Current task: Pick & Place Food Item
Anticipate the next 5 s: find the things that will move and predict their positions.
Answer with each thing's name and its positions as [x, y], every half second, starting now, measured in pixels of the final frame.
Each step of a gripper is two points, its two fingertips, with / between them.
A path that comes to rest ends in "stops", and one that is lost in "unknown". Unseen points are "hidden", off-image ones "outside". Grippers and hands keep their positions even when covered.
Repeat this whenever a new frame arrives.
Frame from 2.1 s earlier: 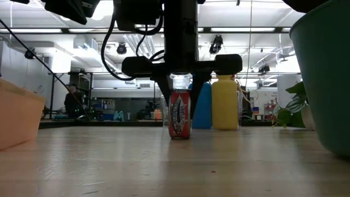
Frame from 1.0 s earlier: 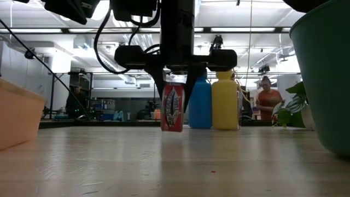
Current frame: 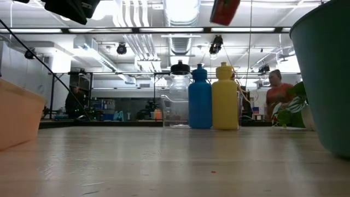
robot's left gripper: [80, 18]/[80, 18] [81, 18]/[81, 18] [81, 18]/[81, 18] [79, 44]/[79, 44] [79, 63]/[79, 63] [85, 57]/[85, 57] [86, 57]/[86, 57] [86, 57]/[86, 57] [98, 40]/[98, 40] outside outside
robot's right gripper: [216, 5]/[230, 7] outside outside outside outside outside outside outside outside outside outside

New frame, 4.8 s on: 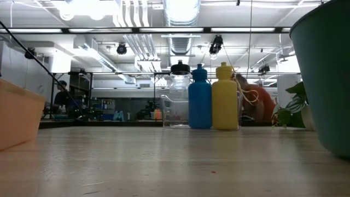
robot's left gripper: outside outside outside outside [92, 41]/[92, 41] [91, 45]/[91, 45] [92, 49]/[92, 49] [91, 53]/[91, 53] stops
robot's right gripper: outside outside outside outside outside outside/[269, 14] outside/[271, 14] [281, 8]/[266, 30] [279, 21]/[265, 39] [279, 45]/[266, 61] [279, 45]/[266, 61]

